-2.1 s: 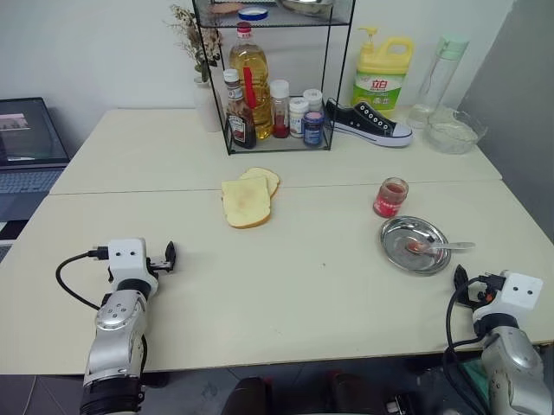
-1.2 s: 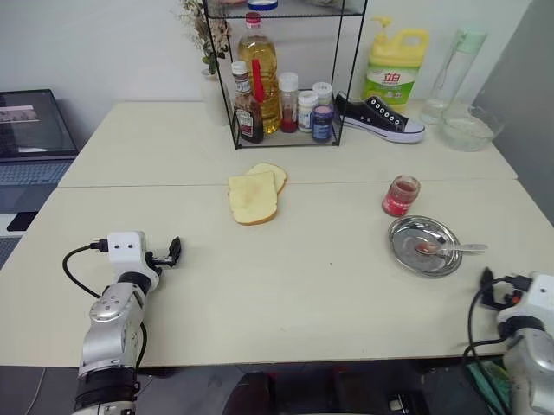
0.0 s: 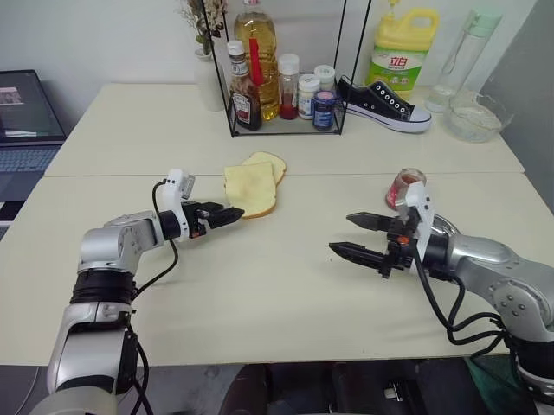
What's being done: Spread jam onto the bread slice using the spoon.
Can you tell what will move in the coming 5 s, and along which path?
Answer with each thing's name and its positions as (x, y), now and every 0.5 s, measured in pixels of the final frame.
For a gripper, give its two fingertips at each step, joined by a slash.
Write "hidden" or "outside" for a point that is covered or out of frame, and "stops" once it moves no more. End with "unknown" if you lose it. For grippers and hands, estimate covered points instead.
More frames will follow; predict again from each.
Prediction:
white bread slice: (250, 190) (255, 188) (260, 188) (303, 263) (304, 260) (304, 255) stops
metal spoon: hidden (458, 245) (455, 243) hidden hidden (455, 244) (454, 244) (448, 240) (448, 241) (448, 240) (452, 229)
left gripper: (245, 211)/(227, 207) (254, 198)/(237, 200) (249, 192)/(246, 195) (286, 263)/(283, 265) (274, 262)/(265, 255) (264, 259)/(248, 242) (303, 250)/(291, 216) (362, 254)/(359, 210) (363, 252)/(358, 208) (363, 251)/(357, 207) (359, 247)/(353, 204)
right gripper: (328, 245)/(345, 217) (296, 234)/(316, 204) (289, 229)/(311, 200) (324, 220)/(346, 197) (338, 227)/(363, 207) (355, 237)/(381, 221) (405, 245)/(424, 234) (467, 241)/(469, 233) (468, 242)/(466, 224) (468, 241)/(464, 217) (471, 224)/(472, 216)

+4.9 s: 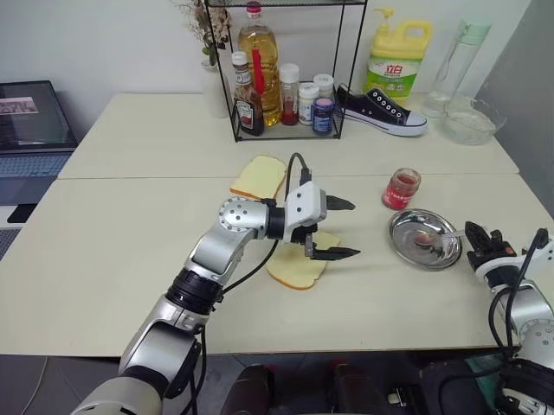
metal spoon: (448, 235) (468, 206) (424, 152) (424, 154) (420, 161) (414, 167) (413, 164) (428, 164) (428, 164) (421, 145) (380, 160)
left gripper: (361, 251)/(356, 207) (349, 233)/(340, 191) (354, 208)/(340, 169) (348, 207)/(332, 169) (346, 205)/(331, 167) (345, 207)/(329, 168) (343, 208)/(327, 170) (342, 209)/(327, 172) (343, 211)/(328, 173) (319, 212)/(304, 176) (292, 237)/(276, 202)
right gripper: (466, 231)/(467, 222) (493, 198)/(495, 189) (442, 134)/(443, 124) (436, 137)/(437, 128) (427, 144)/(426, 135) (417, 154)/(416, 145) (423, 151)/(423, 142) (449, 154)/(450, 145) (449, 154)/(450, 145) (446, 129)/(447, 120) (399, 141)/(399, 133)

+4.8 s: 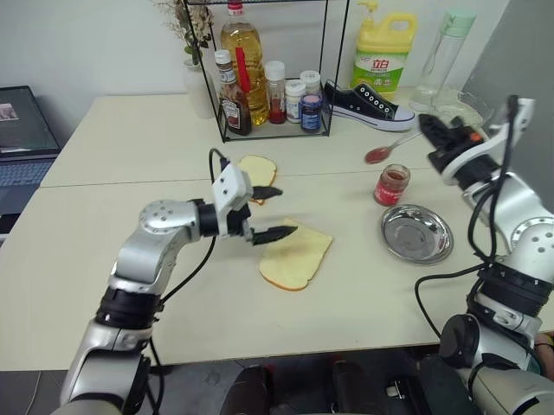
metal spoon: (397, 144) (355, 186) (313, 228) (309, 230) (314, 220) (305, 238) (314, 236) (312, 238) (306, 240) stops
left gripper: (298, 227)/(283, 192) (282, 252)/(265, 217) (267, 276)/(246, 242) (267, 277)/(247, 243) (270, 272)/(250, 237) stops
right gripper: (420, 124)/(420, 115) (368, 166)/(367, 159) (316, 209)/(314, 204) (314, 211)/(312, 206) (327, 200)/(325, 195) (314, 220)/(312, 215) (322, 219)/(320, 214) (320, 220)/(318, 215) (314, 221)/(312, 216) stops

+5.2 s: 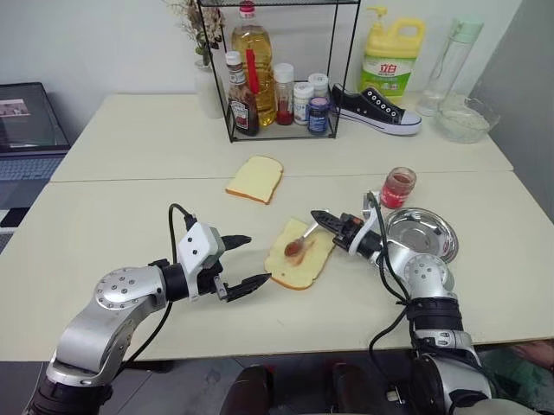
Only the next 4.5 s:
metal spoon: (306, 235) (308, 239) (310, 243) (310, 247) (328, 233) (330, 211) (397, 222) (465, 233) (448, 232) (439, 235)
left gripper: (272, 274)/(252, 239) (272, 274)/(253, 239) (273, 275)/(253, 240) (274, 275)/(254, 240) (274, 274)/(255, 239) (280, 260)/(261, 223) (334, 255)/(319, 216) (388, 251)/(377, 209) (384, 264)/(373, 221) (368, 256)/(357, 216)
right gripper: (313, 216)/(311, 211) (315, 220)/(313, 215) (317, 225)/(315, 220) (318, 229)/(315, 224) (337, 215)/(334, 210) (344, 191)/(341, 185) (415, 208)/(415, 201) (486, 225)/(488, 216) (465, 227)/(467, 219) (489, 239)/(484, 214)

